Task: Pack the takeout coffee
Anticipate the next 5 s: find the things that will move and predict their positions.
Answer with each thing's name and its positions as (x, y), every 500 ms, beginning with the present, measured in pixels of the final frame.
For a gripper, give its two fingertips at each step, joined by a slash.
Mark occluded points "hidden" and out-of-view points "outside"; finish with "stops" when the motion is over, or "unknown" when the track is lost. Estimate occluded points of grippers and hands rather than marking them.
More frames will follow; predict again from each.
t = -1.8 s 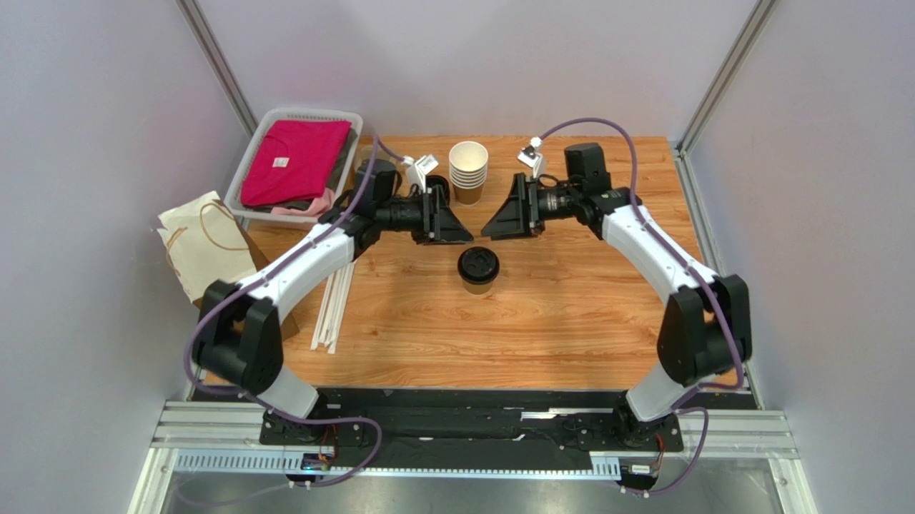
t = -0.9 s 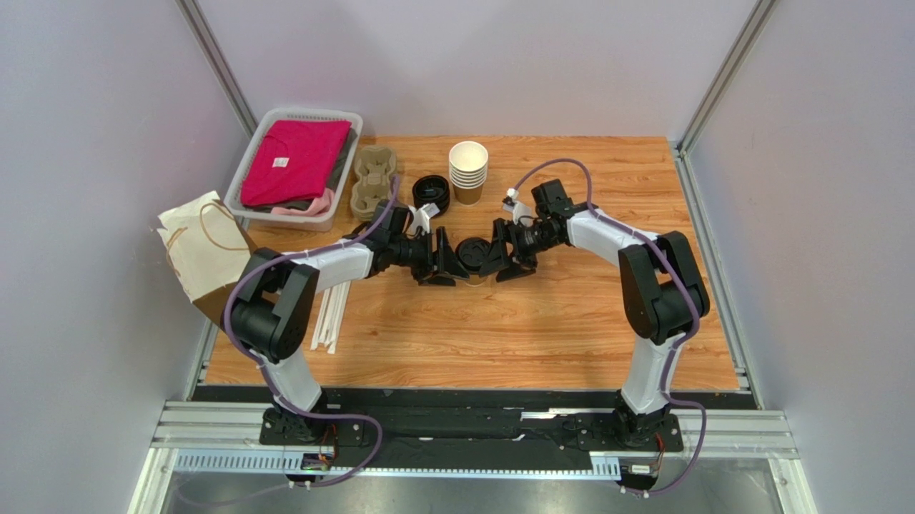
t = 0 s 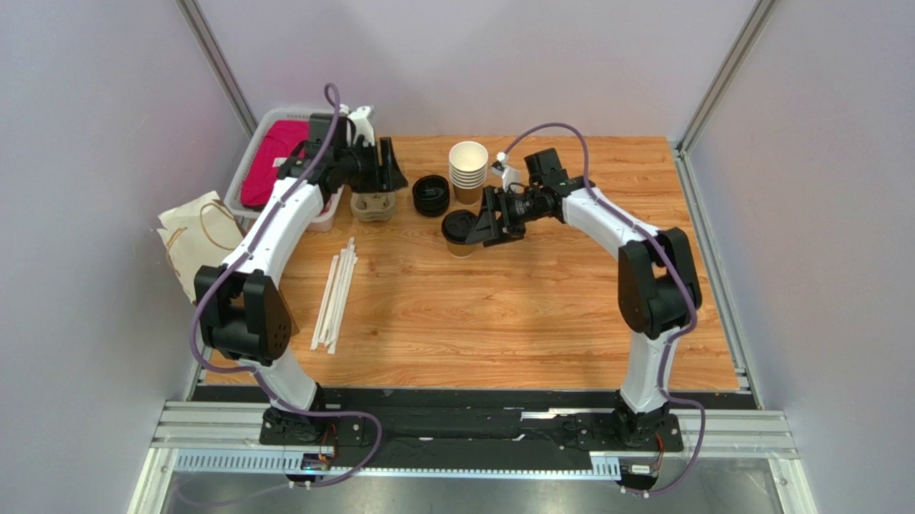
robot's left gripper: (388, 185)/(409, 185) (376, 176)/(395, 179) (387, 164)/(395, 166) (388, 171)/(392, 172) (386, 173)/(391, 174) (387, 176)/(387, 176) (383, 171)/(383, 171) (378, 160)/(378, 160) (381, 163)/(388, 164) (379, 169)/(386, 170) (375, 166)/(381, 168)
robot's right gripper: (467, 242)/(483, 243) (481, 244)/(498, 243) stops

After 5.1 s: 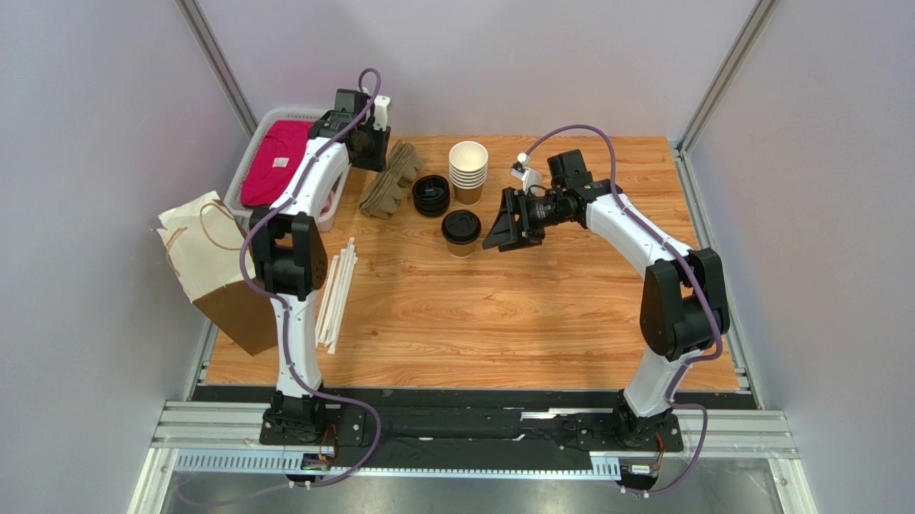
pulp two-cup carrier: (389, 178) (389, 178) (386, 177) (376, 170) (362, 147) (378, 213) (392, 255) (402, 283) (408, 289) stops
robot's left gripper: (375, 166)/(384, 168) (376, 171)/(383, 172) (376, 172)/(376, 172) (365, 165)/(365, 165) (355, 145)/(355, 145) (363, 212)/(363, 212) (374, 266)/(374, 266) (383, 279)/(396, 296) (368, 175)/(387, 187) (378, 173)/(398, 183) (380, 185)/(392, 191)
robot's right gripper: (485, 244)/(500, 247) (484, 246)/(500, 250) (485, 247)/(500, 250) (484, 247)/(499, 251) (484, 247)/(500, 251) (490, 241)/(506, 244) (498, 235)/(514, 238) stops

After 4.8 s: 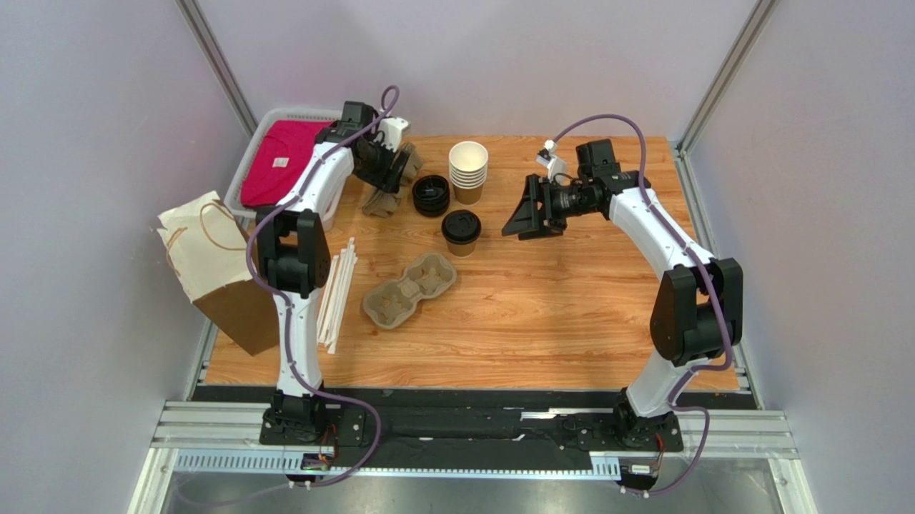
stack of pulp cup carriers: (392, 180) (380, 181) (372, 183) (377, 182) stops
brown paper bag with handles: (229, 273) (229, 273) (229, 273) (229, 273) (229, 273) (229, 273) (229, 273) (233, 271) (257, 247) (331, 185) (473, 194)
robot's left gripper: (377, 180)/(397, 190) (386, 188)/(387, 189) (372, 190)/(372, 190) (370, 191)/(396, 203) (324, 121)/(366, 138) (176, 186)/(240, 187) (127, 235)/(177, 228) (162, 241)/(190, 239) (175, 165)/(175, 165) (297, 90)/(297, 90) (459, 87)/(459, 87)
robot's right gripper: (504, 231)/(519, 236) (503, 233)/(517, 238) (502, 233)/(517, 238) (503, 231)/(517, 236) (529, 200)/(545, 204) (545, 208)/(564, 209) (547, 217)/(565, 218) (547, 218)/(565, 219) (548, 216)/(567, 217) (569, 202)/(589, 205) (613, 193)/(635, 203)

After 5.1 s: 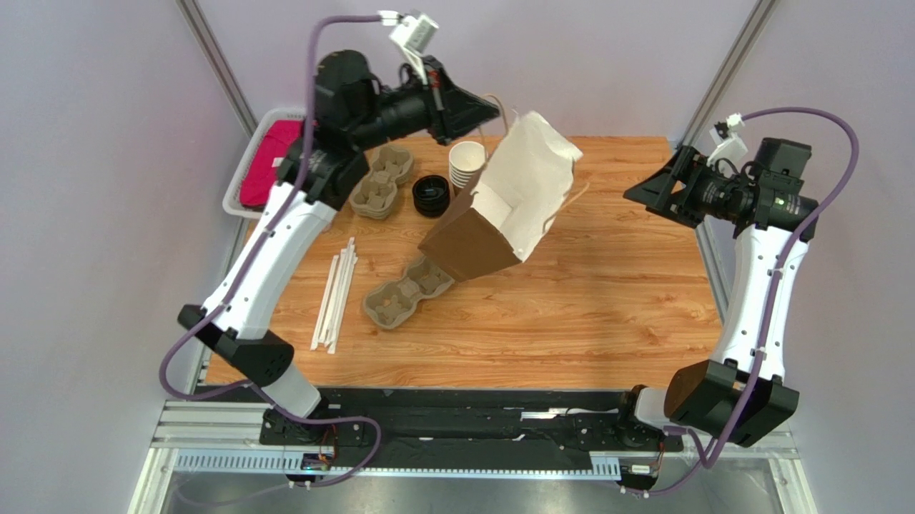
brown paper bag with handles: (502, 200) (544, 205) (564, 219) (574, 232) (566, 232) (563, 231) (562, 231) (551, 231) stops
robot's left gripper: (496, 107)/(496, 107) (561, 134)/(561, 134) (556, 159)/(556, 159) (543, 191)/(543, 191) (531, 179)/(531, 179) (525, 190)/(525, 190) (523, 192)/(523, 192) (509, 190)/(509, 190) (505, 195)/(505, 195) (505, 210)/(505, 210) (520, 218)/(520, 218)
robot's right gripper: (627, 193)/(648, 206) (652, 197)/(671, 213) (670, 194)/(689, 215) (640, 172)/(662, 184) (625, 179)/(651, 190) (592, 203)/(613, 215) (597, 186)/(606, 195) (612, 205)/(612, 205) (616, 233)/(616, 233) (600, 233)/(600, 233) (584, 231)/(584, 231)

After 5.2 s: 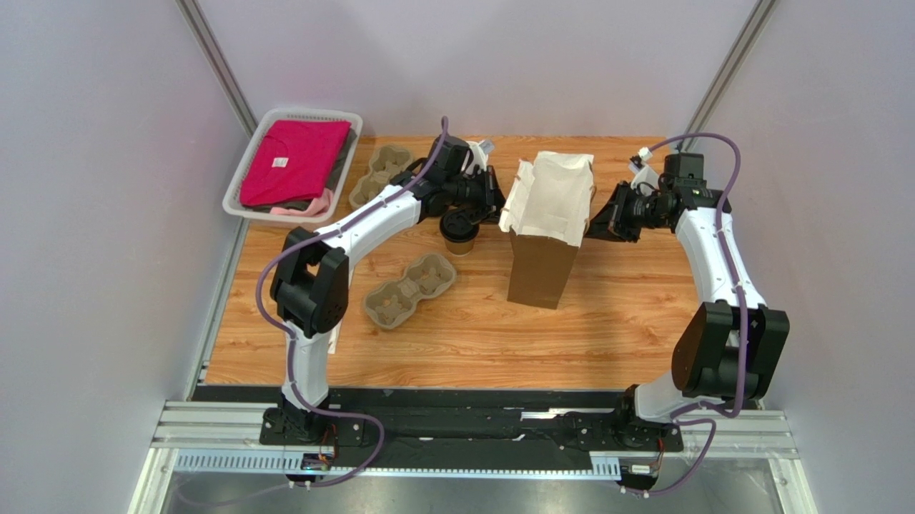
pulp two-cup carrier: (409, 290) (409, 290) (409, 290) (409, 290) (409, 290) (409, 290) (409, 290) (409, 290) (409, 290) (407, 293) (414, 243)
robot's left gripper: (519, 222)/(519, 222) (515, 219)/(524, 215) (505, 202)/(523, 195) (497, 207)/(520, 195) (466, 203)/(486, 193) (386, 196)/(399, 236) (419, 259)/(399, 293) (424, 279)/(400, 304) (424, 280)/(403, 299) (416, 289)/(401, 302) (417, 247)/(405, 264)
robot's right gripper: (582, 232)/(582, 232) (587, 217)/(591, 219) (598, 213)/(608, 217) (597, 204)/(617, 212) (595, 198)/(623, 207) (605, 179)/(637, 187) (604, 181)/(635, 191) (603, 188)/(634, 198) stops

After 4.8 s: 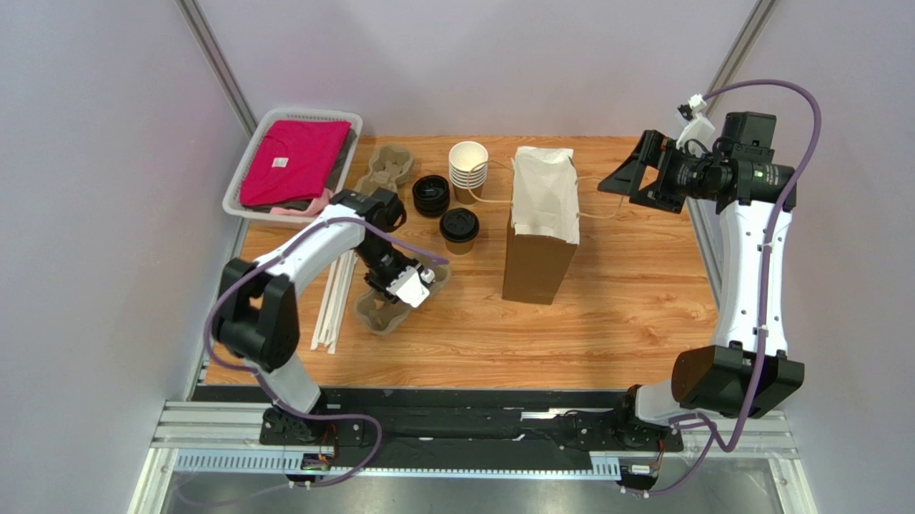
pulp two-cup carrier: (403, 296) (432, 154) (493, 154) (517, 152) (510, 152) (518, 178) (525, 215) (529, 225) (532, 231) (534, 235) (527, 249)
brown paper bag with handles: (542, 224) (542, 224) (542, 224) (542, 224) (541, 226) (537, 247) (535, 262) (536, 269) (536, 271) (535, 271) (528, 272)
robot's left gripper: (411, 288)/(397, 301) (435, 146)/(431, 173) (532, 143)/(533, 166) (515, 142)/(519, 165) (509, 141)/(514, 164) (519, 163)/(522, 186) (529, 210)/(530, 230) (527, 215)/(530, 234) (531, 221)/(534, 241) (534, 215)/(539, 234) (521, 242)/(526, 260)
robot's right gripper: (602, 186)/(632, 198) (603, 179)/(632, 191) (601, 178)/(629, 191) (581, 194)/(604, 205) (581, 202)/(581, 202) (571, 224)/(571, 224) (570, 238)/(570, 238) stops

